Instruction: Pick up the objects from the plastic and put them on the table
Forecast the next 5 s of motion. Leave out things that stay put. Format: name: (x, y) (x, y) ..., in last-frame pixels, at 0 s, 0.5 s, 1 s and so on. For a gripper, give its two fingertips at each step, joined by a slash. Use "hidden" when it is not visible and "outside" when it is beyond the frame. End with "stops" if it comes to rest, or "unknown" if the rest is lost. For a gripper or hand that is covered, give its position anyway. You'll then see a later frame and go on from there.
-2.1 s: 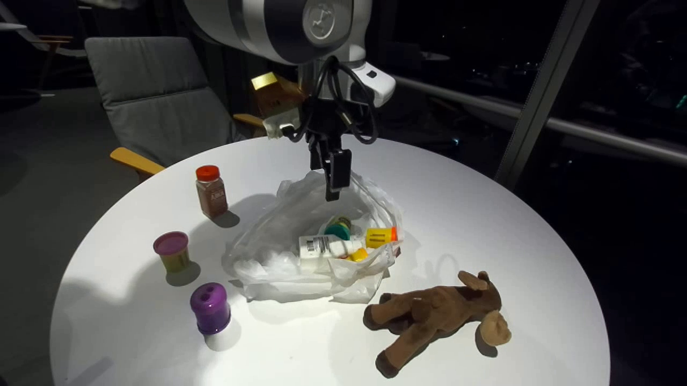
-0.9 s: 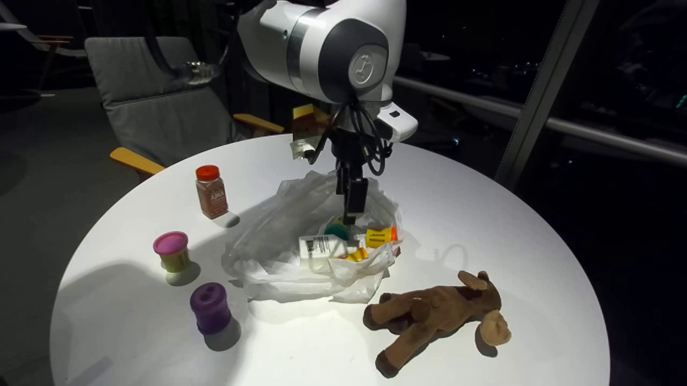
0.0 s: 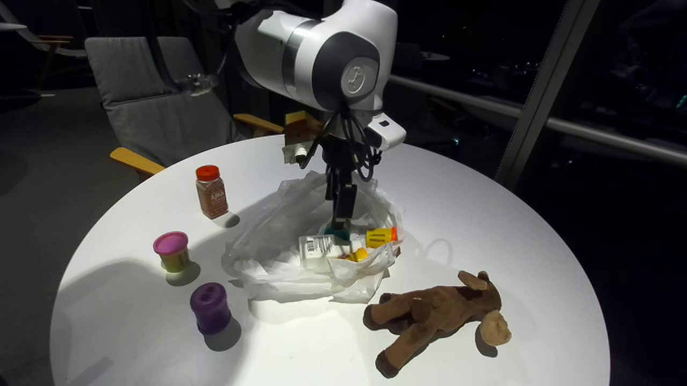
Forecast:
green tub with teal lid: (338, 228) (338, 228) (338, 228) (339, 228) (340, 227) (345, 228) (346, 239) (338, 245) (320, 256) (325, 314) (338, 353)
yellow tub with orange lid: (381, 237) (381, 237) (381, 237) (381, 237) (381, 237) (381, 238) (379, 246) (378, 255) (377, 261) hidden hidden
yellow tub with yellow lid: (352, 257) (352, 257) (352, 257) (352, 257) (352, 257) (352, 257) (351, 275) (351, 291) (351, 301) stops
white bottle with barcode: (327, 250) (327, 250) (327, 250) (327, 250) (327, 250) (327, 249) (323, 261) (320, 272) (317, 280) hidden hidden
white plastic bag: (315, 242) (315, 242) (315, 242) (315, 242) (315, 242) (314, 242) (312, 252) (310, 262) stops
gripper: (337, 230)/(330, 202) (340, 227)/(337, 198) (350, 231)/(351, 202) (344, 240)/(347, 212) (346, 234)/(347, 207) (348, 236)/(349, 220) (353, 240)/(355, 222) (350, 265)/(353, 241) (315, 240)/(322, 210) (323, 322)/(334, 280) (338, 368)/(345, 323)

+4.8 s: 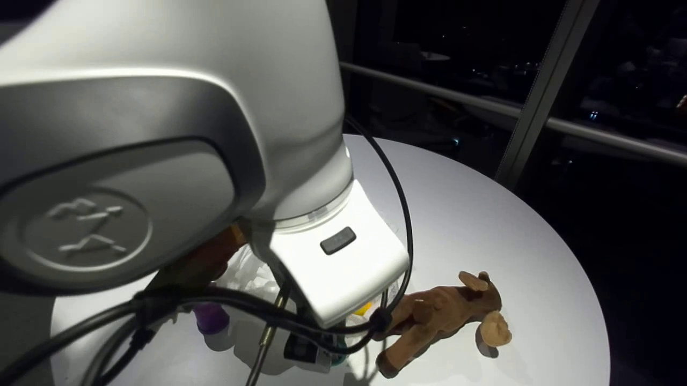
green tub with teal lid: (327, 348) (353, 360) (379, 371) (371, 366) stops
gripper: (330, 353)/(338, 309) outside/(363, 344) outside/(382, 337) outside/(382, 330) outside/(382, 311) (324, 289)/(321, 233) (311, 229)/(304, 186) (332, 243)/(326, 202) (357, 253)/(354, 213) (371, 271)/(369, 231) (379, 270)/(378, 244)

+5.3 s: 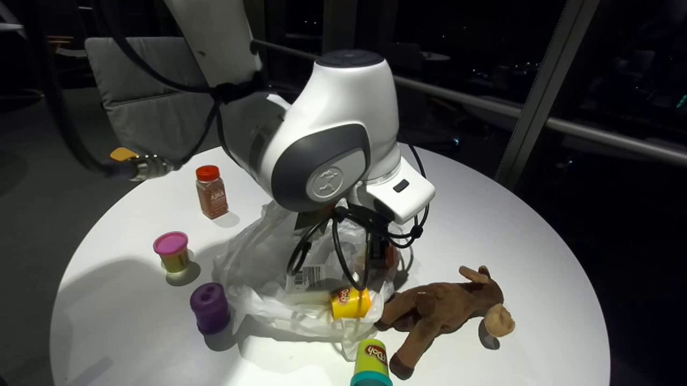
yellow tub with orange lid: (379, 256) (346, 226) (258, 185) (210, 179) (207, 201) (204, 223) stops
gripper: (381, 266)/(381, 247) (357, 240)/(355, 221) (260, 193)/(257, 174) (175, 185)/(170, 169) (169, 209)/(164, 195) (199, 213)/(191, 192) (218, 210)/(206, 181) (282, 208)/(276, 169) (322, 224)/(322, 182) (328, 247)/(330, 207) (335, 284)/(337, 244)

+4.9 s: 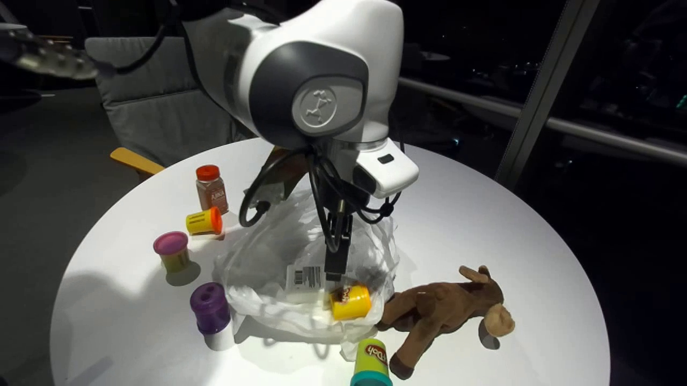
yellow tub with yellow lid: (350, 302) (353, 304) (354, 305) (355, 304) (354, 303) (352, 312) (353, 309) (354, 298) (354, 297) (355, 295) (354, 289)
gripper: (334, 279)/(336, 238) (344, 288)/(345, 248) (355, 292)/(354, 253) (361, 286)/(360, 266) (370, 280)/(369, 267) (365, 298)/(359, 261) (351, 290)/(341, 249) (350, 282)/(337, 243) (349, 280)/(336, 242) (349, 280)/(339, 252) (350, 278)/(344, 264)

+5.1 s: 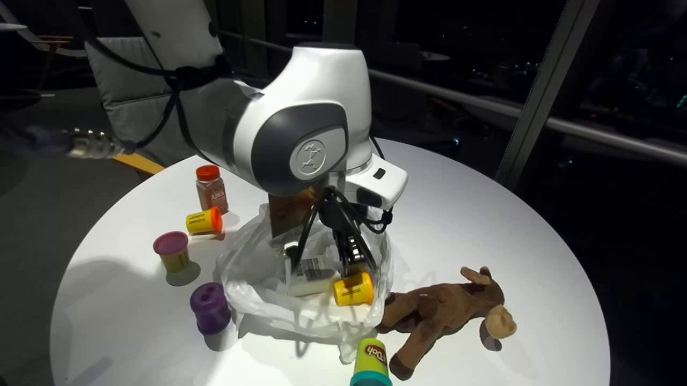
yellow tub with orange lid: (205, 221) (205, 221) (205, 221) (205, 221) (205, 221) (205, 221) (205, 221) (213, 217) (223, 216) stops
white bottle with barcode: (318, 273) (295, 222) (272, 170) (226, 161) (176, 198) (155, 221) (153, 218) (171, 218) (193, 229) (197, 236) (196, 236)
gripper: (350, 278)/(345, 264) (359, 245)/(353, 231) (319, 175)/(314, 159) (253, 131)/(249, 115) (211, 198)/(208, 183) (197, 223)/(194, 210) (188, 221)/(185, 209) (205, 216)/(202, 204) (226, 231)/(223, 219) (227, 239)/(223, 216) (262, 208)/(261, 168)

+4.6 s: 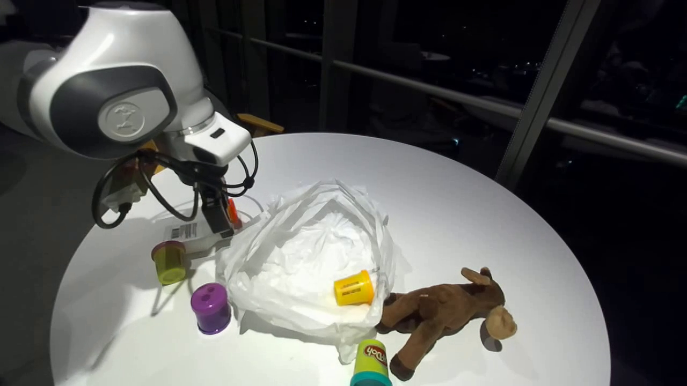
yellow tub with yellow lid: (354, 288) (354, 288) (354, 288) (354, 288) (354, 288) (354, 289) (354, 289) (348, 285) (338, 299) (291, 379) (275, 374)
gripper: (227, 234)/(222, 207) (282, 206)/(282, 164) (354, 238)/(355, 192) (356, 286)/(355, 239) (345, 298)/(343, 252) (360, 298)/(356, 256) (363, 305)/(360, 281) (368, 291)/(364, 265) (349, 318)/(347, 286) outside/(308, 363) outside/(286, 345)

